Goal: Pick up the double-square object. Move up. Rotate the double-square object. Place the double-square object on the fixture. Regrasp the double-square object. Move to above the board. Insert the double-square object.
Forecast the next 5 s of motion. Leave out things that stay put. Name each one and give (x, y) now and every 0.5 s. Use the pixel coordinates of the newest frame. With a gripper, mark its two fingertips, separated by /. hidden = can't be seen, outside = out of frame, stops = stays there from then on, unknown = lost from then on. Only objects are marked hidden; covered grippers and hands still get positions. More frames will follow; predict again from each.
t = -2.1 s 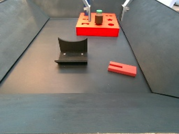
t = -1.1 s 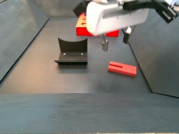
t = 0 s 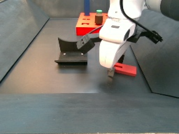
red slotted double-square block: (122, 69) (122, 70) (122, 69) (124, 68) (123, 59) (122, 49) (121, 47) (120, 48) (118, 48) (114, 48) (112, 47)
gripper: (112, 74)/(120, 62) (114, 70)/(117, 65) (115, 70)/(118, 65) (115, 69)/(119, 64) (117, 61)/(121, 56) (113, 48)/(117, 43) (112, 46)/(118, 43) (110, 45)/(119, 43) (110, 44)/(120, 44) (110, 43)/(120, 45) (110, 43)/(120, 46)

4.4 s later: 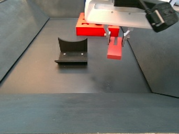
red slotted double-square block: (115, 48) (113, 47) (110, 46) (109, 45) (109, 44) (109, 43) (110, 42) (112, 42) (114, 41) (115, 44) (114, 52)
gripper: (110, 44)/(120, 45) (110, 43)/(120, 46) (111, 42)/(119, 47) (112, 42)/(117, 47) (114, 42)/(116, 47) (116, 42)/(114, 47) (117, 42)/(112, 46) (119, 43)/(111, 46) (120, 44)/(110, 45) (120, 45)/(110, 46) (118, 56)/(109, 56)

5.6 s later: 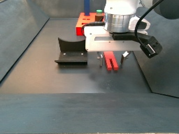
gripper: (120, 63)/(103, 64) (123, 57)/(102, 58) (125, 47)/(103, 47) (125, 43)/(105, 47) (123, 42)/(107, 49) (119, 41)/(111, 51) (115, 40)/(115, 52) (112, 40)/(119, 52) (108, 41)/(123, 51) (106, 42)/(126, 50) (104, 43)/(127, 48)

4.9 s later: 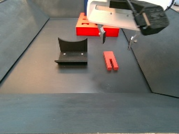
red slotted double-square block: (111, 60) (111, 60) (111, 60) (111, 60) (111, 60) (113, 55) (114, 46) (116, 36) (119, 22) (113, 22) (102, 24)
gripper: (104, 43)/(127, 48) (103, 45)/(127, 46) (104, 48)/(126, 48) (103, 57)/(124, 58) (102, 64)/(122, 64) (107, 60)/(117, 60) (108, 52)/(118, 52) (110, 41)/(120, 41) (112, 26)/(124, 26) (106, 26)/(117, 26) (95, 28)/(106, 28)

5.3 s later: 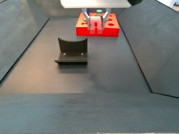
red slotted double-square block: (96, 25) (87, 17) (80, 13) (73, 12) (72, 26) (74, 40) (74, 47) (72, 49) stops
gripper: (90, 29)/(101, 29) (80, 23)/(92, 23) (73, 18)/(85, 18) (67, 17)/(79, 17) (68, 31)/(78, 30) (69, 45)/(78, 45) (68, 54)/(77, 54) (61, 48)/(81, 48) (58, 35)/(81, 34) (57, 22)/(80, 20) (59, 4)/(82, 2)

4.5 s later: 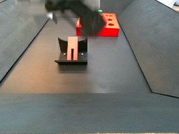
red slotted double-square block: (72, 49) (72, 49) (72, 49) (72, 49) (72, 49) (72, 49) (72, 49) (72, 49) (72, 49) (73, 47) (73, 40)
gripper: (57, 22)/(80, 20) (59, 4)/(82, 2) (59, 6)/(82, 3) (58, 6)/(82, 4) (58, 5)/(83, 3) (58, 3)/(83, 3) (58, 6)/(84, 5) (62, 25)/(85, 23) (64, 38)/(85, 36) (68, 45)/(80, 44) (68, 37)/(78, 36)

